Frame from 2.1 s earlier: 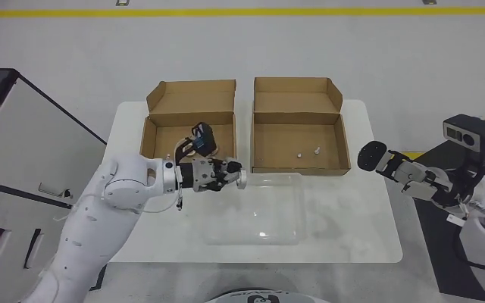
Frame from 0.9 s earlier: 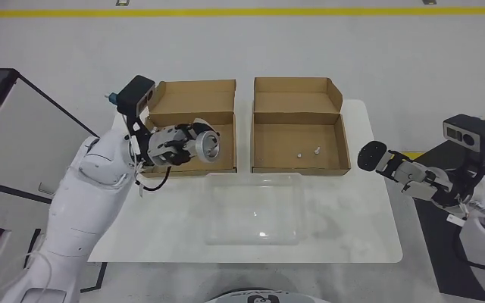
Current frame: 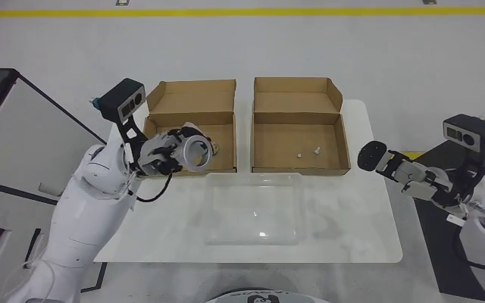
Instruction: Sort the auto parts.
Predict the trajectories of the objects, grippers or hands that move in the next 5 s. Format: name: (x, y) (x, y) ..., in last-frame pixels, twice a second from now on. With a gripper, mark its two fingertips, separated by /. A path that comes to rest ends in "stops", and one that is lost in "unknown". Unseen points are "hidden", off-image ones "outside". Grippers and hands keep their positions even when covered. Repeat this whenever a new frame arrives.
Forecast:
large silver metal ring: (197, 153) (121, 156) (102, 162) (118, 169) (94, 164) (120, 168) (127, 166) (108, 160) (130, 150) (186, 126) (242, 102)
robot's left gripper: (206, 143)/(206, 144) (140, 142)/(138, 143) (104, 145)/(102, 147) (163, 160)/(162, 161) (112, 148)/(110, 149) (145, 156)/(144, 157) (142, 151)/(140, 153) (125, 147)/(124, 148) (125, 147)/(124, 148) (151, 117)/(150, 118) (242, 98)/(242, 98)

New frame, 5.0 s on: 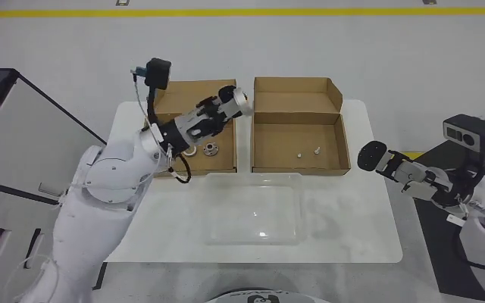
large silver metal ring: (242, 102) (260, 120) (240, 116) (209, 115) (186, 122) (173, 135) (170, 145) (169, 150) (171, 152) stops
robot's left gripper: (242, 98)/(242, 98) (257, 119)/(257, 119) (231, 109)/(232, 109) (200, 110)/(200, 110) (178, 121)/(179, 121) (164, 135)/(164, 135) (161, 143)/(162, 144) (163, 149)/(164, 150) (165, 151)/(165, 151) (151, 143)/(177, 158) (150, 125)/(190, 147)

